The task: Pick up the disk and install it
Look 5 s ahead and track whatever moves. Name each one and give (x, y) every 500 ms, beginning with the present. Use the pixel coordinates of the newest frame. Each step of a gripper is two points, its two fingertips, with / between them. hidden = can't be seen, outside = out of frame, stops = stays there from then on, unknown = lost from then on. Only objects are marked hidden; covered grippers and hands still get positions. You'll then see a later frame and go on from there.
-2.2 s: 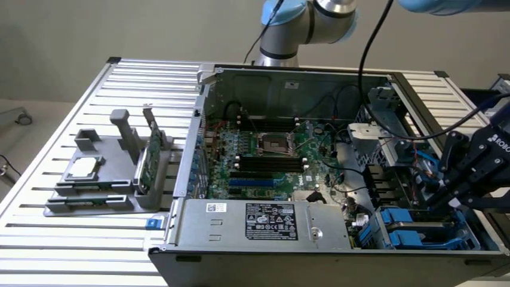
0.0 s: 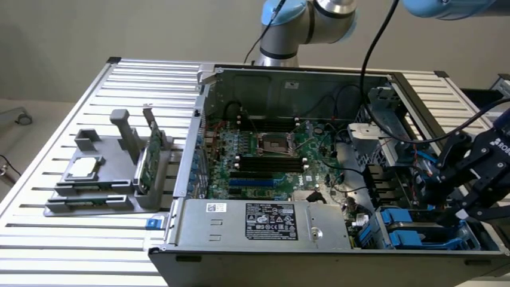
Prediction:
gripper: (443, 221)/(429, 202) (445, 220)/(431, 200) (447, 217)/(433, 197) (451, 214)/(436, 194) (456, 209)/(441, 189) (460, 205)/(444, 185) (459, 203)/(443, 182) (451, 202)/(436, 182) (441, 202)/(427, 182) (432, 199)/(419, 179) (423, 189)/(410, 170)

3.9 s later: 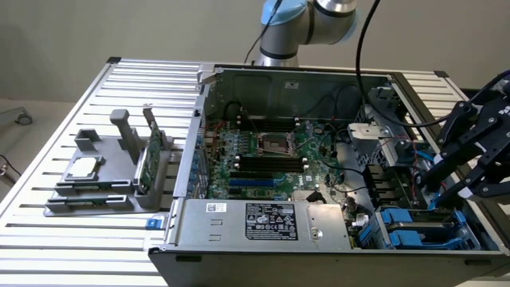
gripper: (443, 202)/(429, 182) (434, 200)/(421, 180) (424, 191)/(412, 172) (421, 183)/(409, 165) (426, 183)/(415, 165) (434, 185)/(422, 167) (437, 186)/(425, 168) (438, 187)/(426, 169) (440, 189)/(428, 171) stops

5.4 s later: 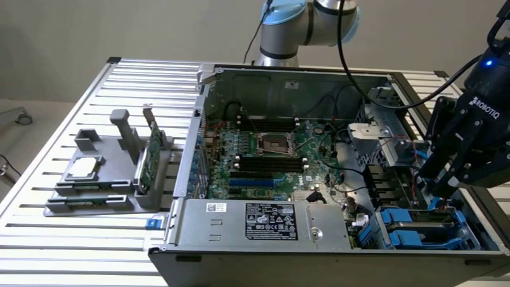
gripper: (440, 193)/(427, 176) (440, 195)/(427, 177) (439, 196)/(426, 178) (438, 197)/(425, 180) (435, 194)/(428, 185) (432, 192)/(430, 188) (432, 193)/(429, 190) (430, 196)/(427, 192) (427, 198)/(425, 195) (426, 201)/(423, 197) (424, 203)/(422, 199)

